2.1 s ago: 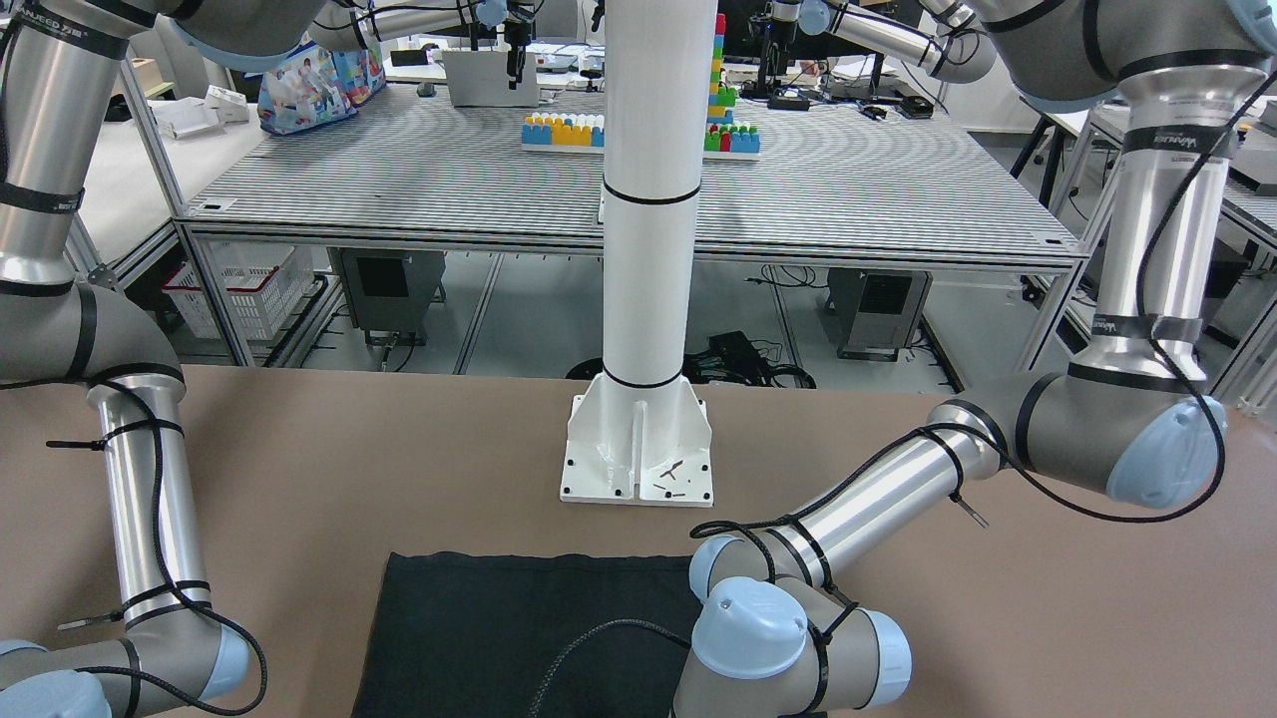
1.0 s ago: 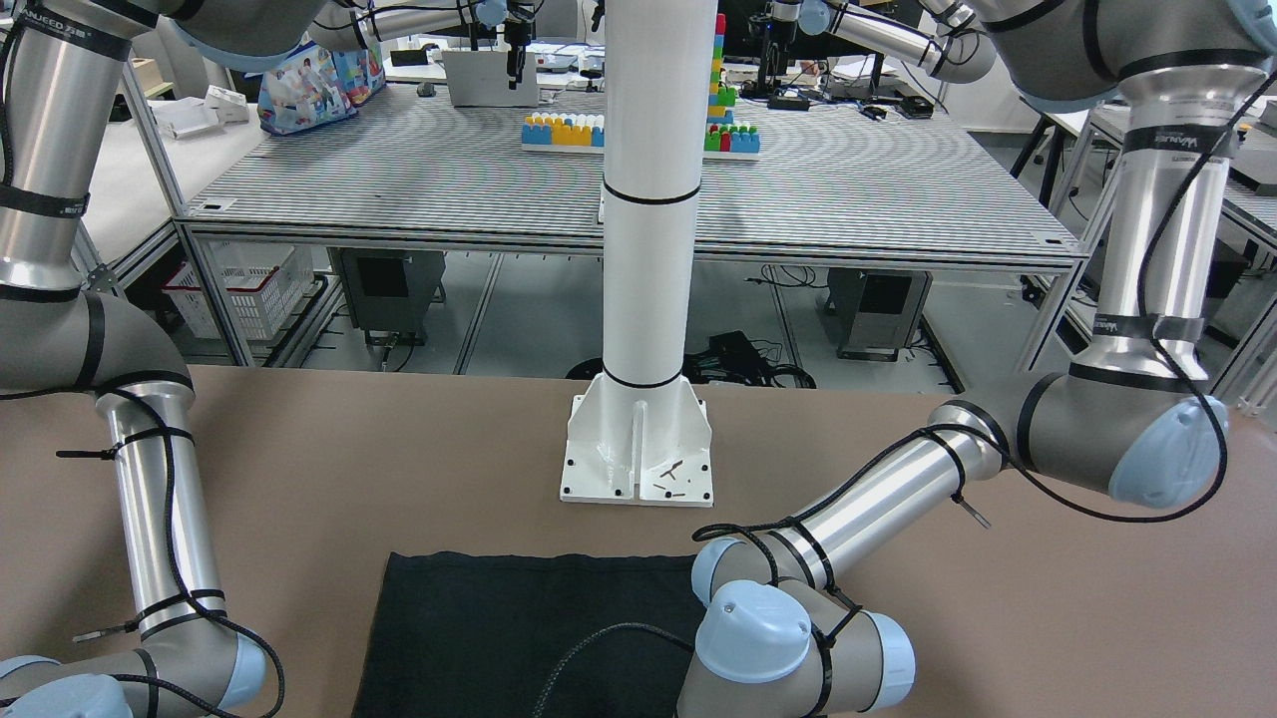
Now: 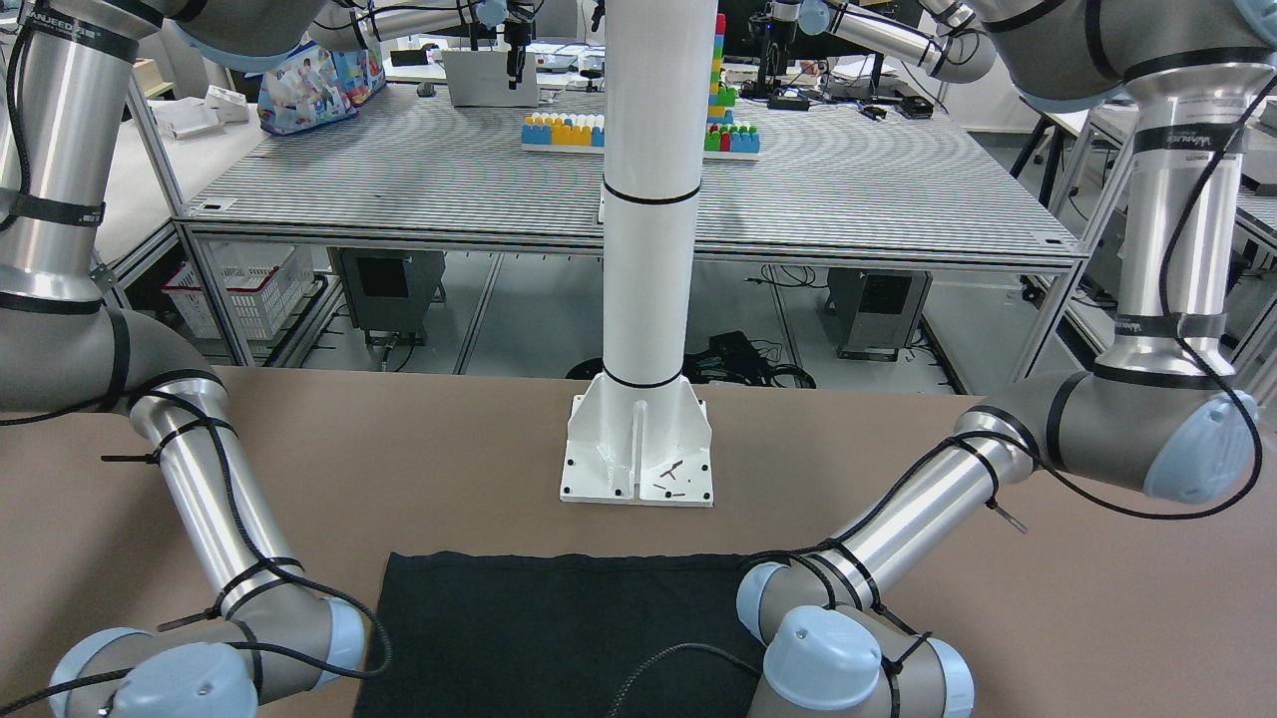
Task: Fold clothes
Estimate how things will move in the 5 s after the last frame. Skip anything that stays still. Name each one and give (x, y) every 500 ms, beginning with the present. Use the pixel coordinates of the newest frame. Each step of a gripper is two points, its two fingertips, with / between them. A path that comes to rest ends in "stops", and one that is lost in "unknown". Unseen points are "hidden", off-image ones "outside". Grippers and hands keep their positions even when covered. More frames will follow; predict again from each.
left gripper: outside outside outside outside outside (419, 668)/(487, 653) (406, 580)/(458, 566) (379, 564)/(428, 557) (355, 550)/(403, 548) stops
right gripper: outside outside outside outside outside (754, 645)/(813, 666) (745, 554)/(794, 572) (753, 553)/(799, 564) (761, 552)/(800, 557) (769, 553)/(788, 558) (774, 554)/(784, 556)

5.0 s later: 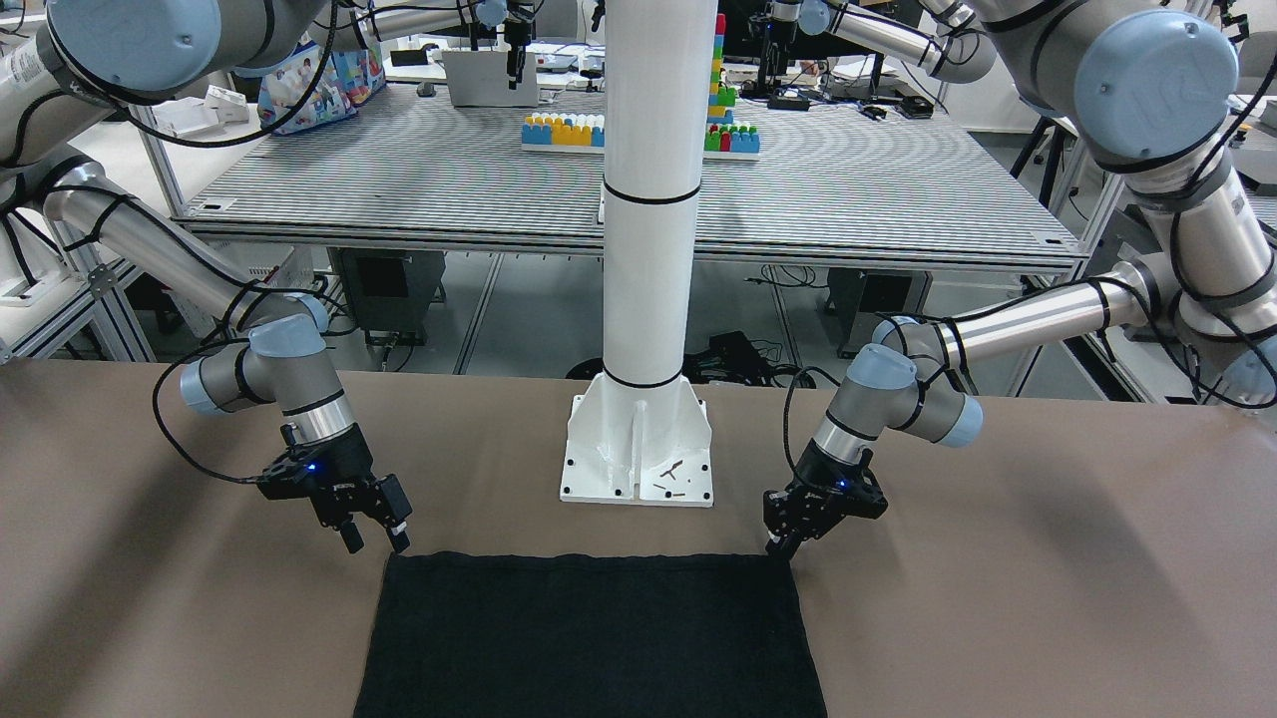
black garment: (591, 646) (591, 646) (591, 646) (591, 646) (591, 646) (591, 646) (599, 644) (607, 642) (616, 640) (614, 630) (612, 619)
left gripper: (355, 550)/(403, 548) (353, 550)/(401, 551) (354, 551)/(399, 553) (381, 559)/(403, 559) (391, 562)/(401, 560) (391, 560)/(401, 558) (408, 548)/(417, 546) (425, 536)/(433, 533) (441, 524)/(449, 520) (439, 508)/(447, 504) (434, 491)/(444, 487)
right gripper: (774, 554)/(784, 556) (773, 553)/(782, 555) (772, 552)/(780, 554) (770, 552)/(778, 554) (766, 552)/(774, 554) (764, 550)/(772, 552) (783, 544)/(792, 546) (803, 538)/(812, 540) (822, 531)/(832, 533) stops

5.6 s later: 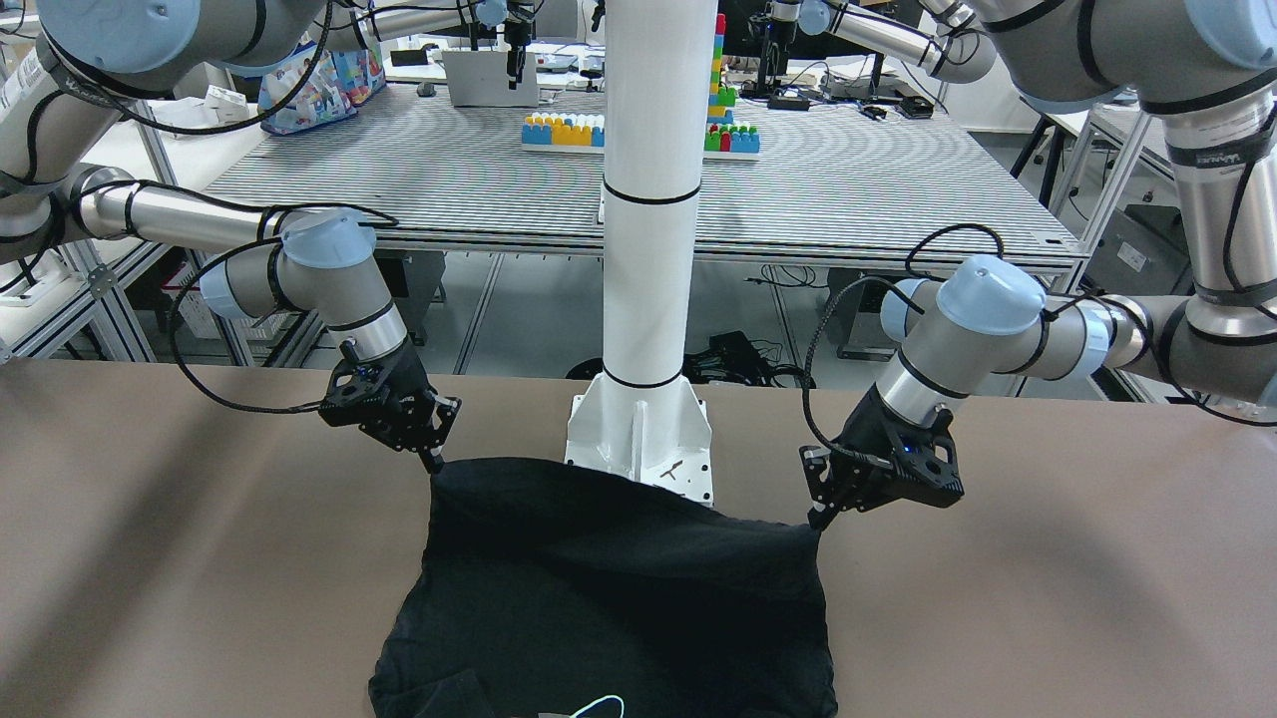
black garment: (609, 606) (591, 636) (574, 665) (559, 690) stops
left gripper: (429, 471)/(439, 467) (387, 549)/(399, 545) (345, 628)/(358, 623) (309, 696)/(323, 690) outside outside outside outside outside outside outside

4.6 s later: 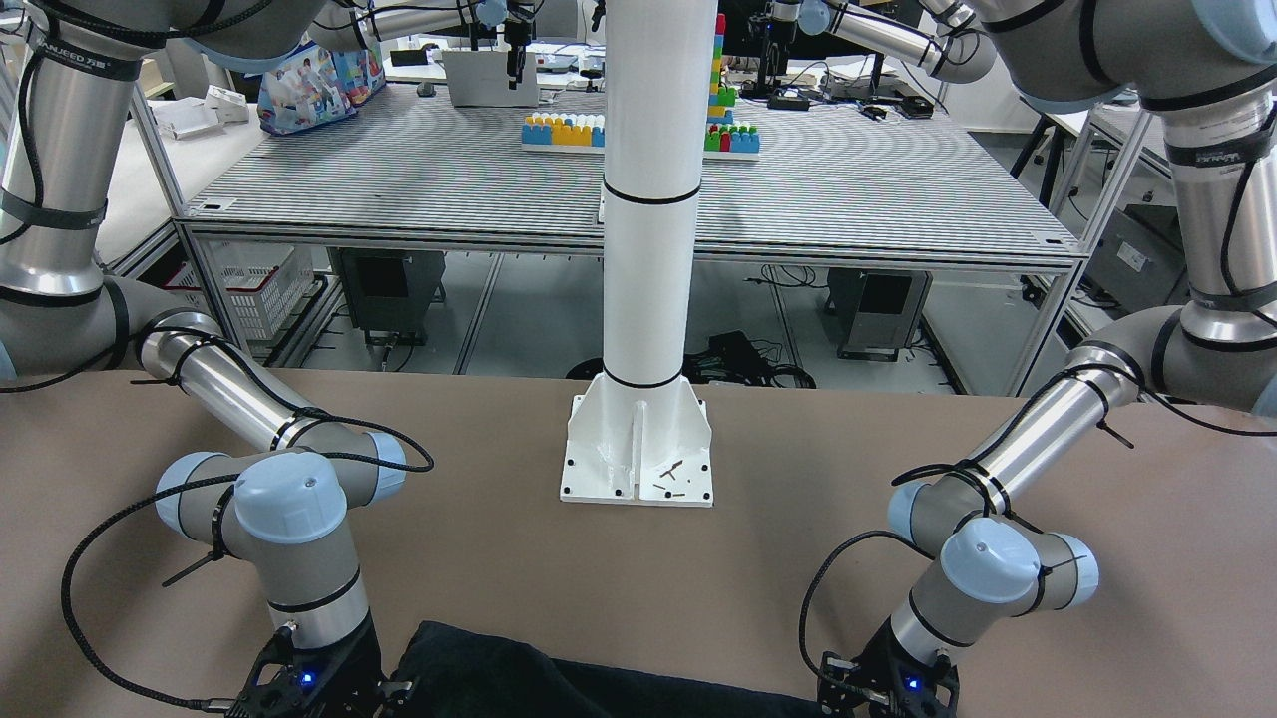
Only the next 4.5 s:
black garment: (569, 690) (560, 688) (552, 685) (577, 685) (623, 686) (640, 688) (646, 691) stops

